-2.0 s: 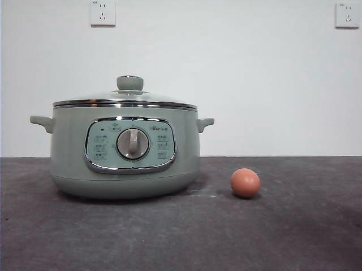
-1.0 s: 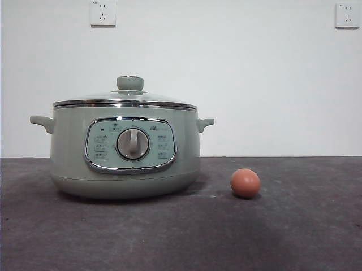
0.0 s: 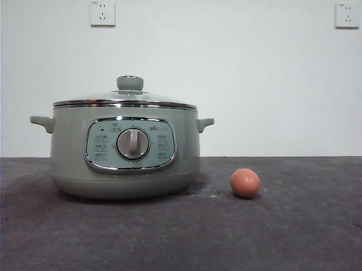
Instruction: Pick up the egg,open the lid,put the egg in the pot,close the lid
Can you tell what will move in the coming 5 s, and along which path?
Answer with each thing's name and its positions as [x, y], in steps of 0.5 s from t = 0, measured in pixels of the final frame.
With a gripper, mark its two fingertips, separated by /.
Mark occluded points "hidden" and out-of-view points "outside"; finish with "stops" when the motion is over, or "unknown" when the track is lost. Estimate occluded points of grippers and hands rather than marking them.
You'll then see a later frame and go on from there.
glass pot lid: [125, 96] [125, 96] [125, 96] [125, 96] [125, 96] [125, 96] [127, 86] [85, 23] hidden hidden hidden
left gripper: outside outside [89, 34]/[125, 8] [115, 87]/[150, 75] [118, 90]/[150, 85] [120, 90]/[145, 86] [121, 75]/[145, 73] outside outside outside outside
right gripper: outside outside outside outside outside outside outside [278, 0]/[318, 6] [263, 83]/[308, 106] [224, 162]/[272, 168] [234, 186]/[263, 186]

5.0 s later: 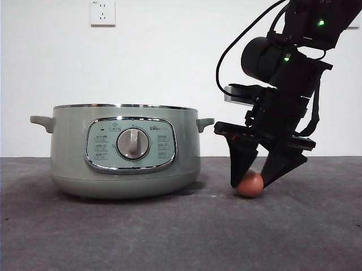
brown egg: [249, 183] [254, 135] [184, 58] [138, 106] hidden hidden hidden hidden hidden hidden hidden
glass pot lid: hidden hidden hidden hidden hidden hidden hidden hidden [118, 58] [123, 78] [125, 92]
left gripper: outside outside outside outside outside outside outside outside [112, 44]/[137, 41] [118, 68]/[141, 65] [121, 85]/[144, 83]
right gripper: [234, 187]/[263, 187] [240, 138]/[268, 138] [171, 58]/[195, 66] [126, 109]/[146, 108] [124, 150]/[146, 150] [116, 144]/[154, 148] [119, 69]/[159, 79] outside outside outside outside

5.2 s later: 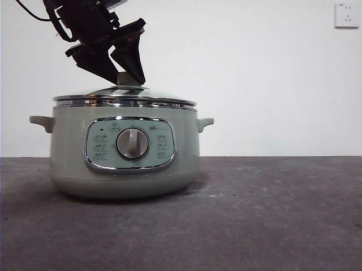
left gripper: [120, 85]/[143, 84] [122, 88]/[145, 86] [120, 90]/[149, 87] [89, 18]/[116, 7] outside outside outside outside outside outside outside

